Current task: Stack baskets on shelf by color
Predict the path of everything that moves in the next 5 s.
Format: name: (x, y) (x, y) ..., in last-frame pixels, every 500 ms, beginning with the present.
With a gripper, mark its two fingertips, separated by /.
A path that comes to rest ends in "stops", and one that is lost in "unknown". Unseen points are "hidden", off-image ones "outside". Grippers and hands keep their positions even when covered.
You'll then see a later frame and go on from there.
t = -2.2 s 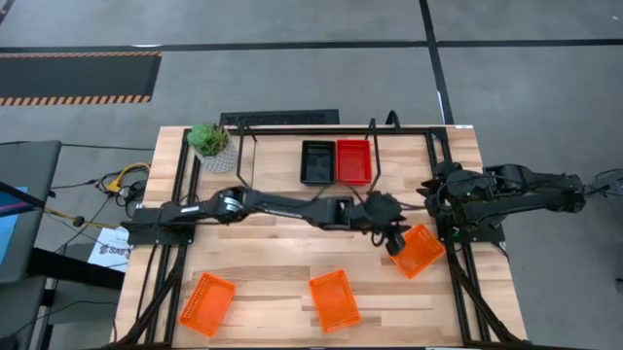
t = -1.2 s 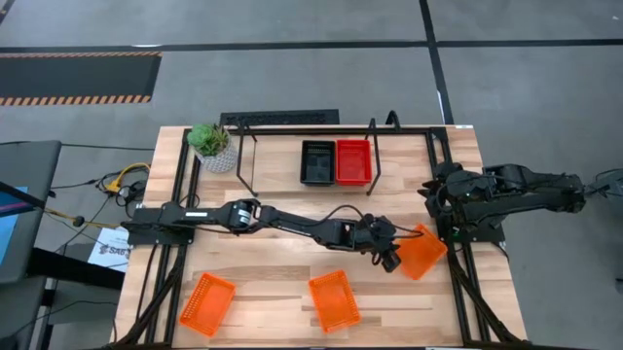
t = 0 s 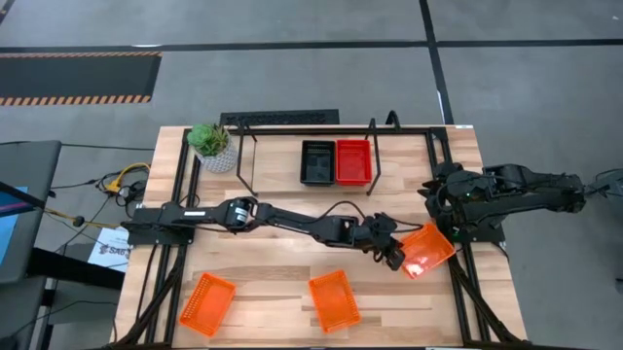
orange plastic basket: (425, 250) (391, 215) (357, 180) (326, 150) (298, 134) (280, 138) (283, 151) (284, 153) (285, 156) (290, 160) (307, 157)
black basket stack: (317, 162) (317, 162) (317, 162) (317, 162) (317, 162) (317, 162) (317, 162) (318, 162) (319, 162) (324, 160) (341, 156)
red basket stack: (353, 162) (353, 162) (353, 162) (353, 162) (353, 162) (353, 162) (353, 162) (353, 162) (354, 162) (358, 160) (375, 155)
wooden shelf with black frame: (310, 161) (310, 161) (310, 161) (310, 161) (310, 161) (310, 161) (310, 161) (310, 161) (310, 161) (316, 160) (336, 156)
robot's left gripper: (403, 244)/(403, 244) (376, 231)/(376, 232) (352, 186)/(352, 186) (302, 155)/(302, 155) (286, 151)/(286, 151) (256, 148)/(256, 148) (267, 161)/(267, 161) (270, 162)/(270, 162) (268, 163)/(272, 163) (281, 161)/(285, 161) (290, 162)/(290, 162)

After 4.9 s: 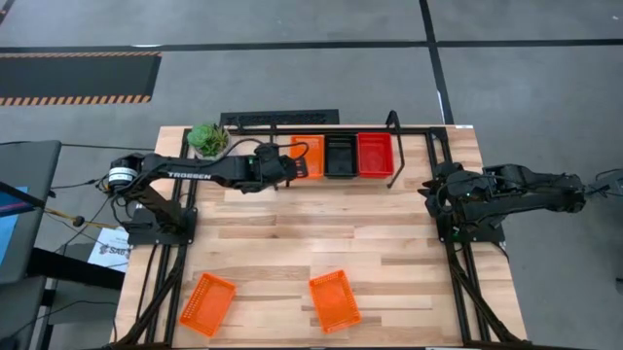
orange plastic basket: (207, 304) (207, 304) (207, 304) (207, 304) (207, 304) (207, 304) (211, 301) (232, 279) (268, 242) stops
robot's left gripper: (292, 162)/(292, 162) (282, 158)/(282, 158) (307, 218)/(307, 218) (268, 272)/(271, 275) (223, 286)/(234, 293) (210, 293)/(221, 294) (218, 289)/(223, 291) (247, 261)/(248, 261) (290, 227)/(290, 227) (278, 230)/(288, 231) (255, 256)/(268, 255)

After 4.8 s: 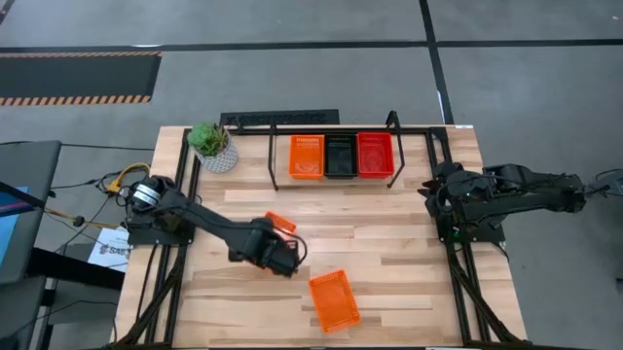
orange plastic basket: (272, 241) (270, 240) (268, 240) (266, 239) (265, 238) (284, 226) (309, 188) (311, 144) (308, 135) (307, 143) (306, 147)
robot's left gripper: (266, 249)/(279, 250) (257, 249)/(267, 258) (266, 251)/(268, 264) (265, 253)/(265, 266) (265, 259)/(265, 262) (292, 261)/(292, 261) (322, 210)/(322, 210) (316, 160)/(316, 160) (313, 155)/(313, 155) (312, 162)/(312, 162) (311, 166)/(311, 166)

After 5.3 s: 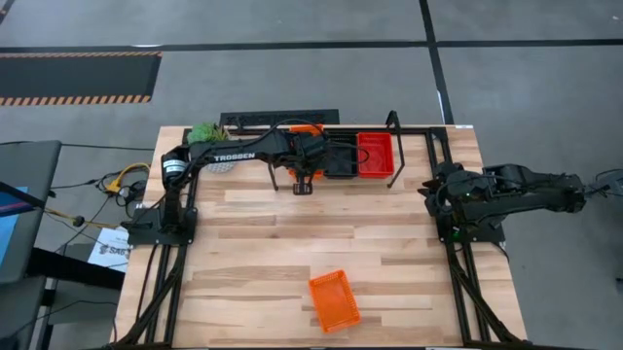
orange plastic basket: (334, 300) (334, 300) (334, 300) (334, 300) (334, 300) (334, 300) (334, 300) (332, 297) (327, 289) (324, 267) (323, 262)
robot's left gripper: (311, 168)/(311, 168) (311, 168)/(311, 168) (311, 167)/(311, 168) (309, 159)/(309, 165) (316, 160)/(318, 166) (323, 219)/(325, 224) (335, 244)/(337, 251) (331, 277)/(332, 284) (326, 272)/(328, 278) (327, 243)/(330, 249) (329, 231)/(330, 237)

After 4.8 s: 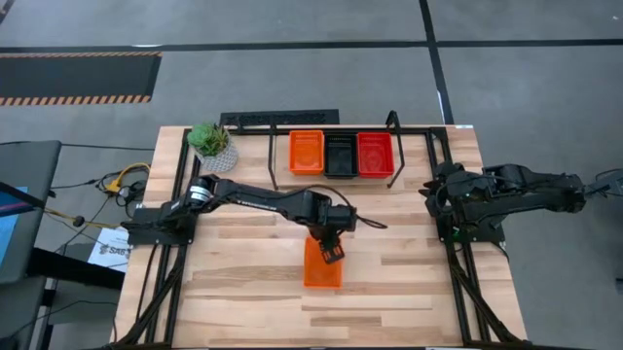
orange plastic basket: (323, 262) (323, 262) (323, 262) (325, 262) (326, 262) (325, 249) (323, 237) (318, 208) (312, 176) (306, 143) (306, 145)
robot's left gripper: (331, 238)/(334, 244) (327, 232)/(328, 238) (325, 236)/(325, 240) (328, 234)/(328, 237) (327, 235)/(327, 243) (328, 240)/(328, 240) (325, 223)/(325, 223) (316, 167)/(316, 167) (304, 129)/(304, 129) (306, 119)/(306, 119) (309, 126)/(309, 126)

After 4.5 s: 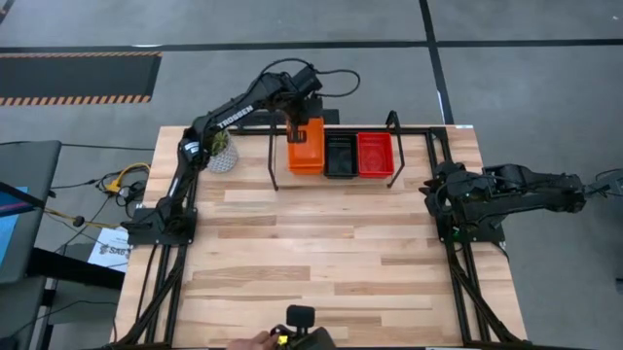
robot's left gripper: (306, 119)/(306, 119) (309, 126)/(309, 126) (309, 126)/(309, 129) (311, 121)/(311, 131) (312, 126)/(314, 137) (338, 137)/(341, 150) (307, 136)/(311, 149) (273, 162)/(276, 172) (254, 172)/(257, 180) (249, 181)/(252, 188) (246, 184)/(249, 191)
robot's right gripper: (419, 190)/(424, 184) (419, 190)/(424, 184) (419, 190)/(424, 184) (419, 190)/(424, 184) (417, 189)/(423, 184) (405, 182)/(408, 174) (441, 162)/(442, 155) (424, 168)/(426, 161) (406, 176)/(409, 170) (397, 182)/(400, 176) (395, 178)/(398, 173)

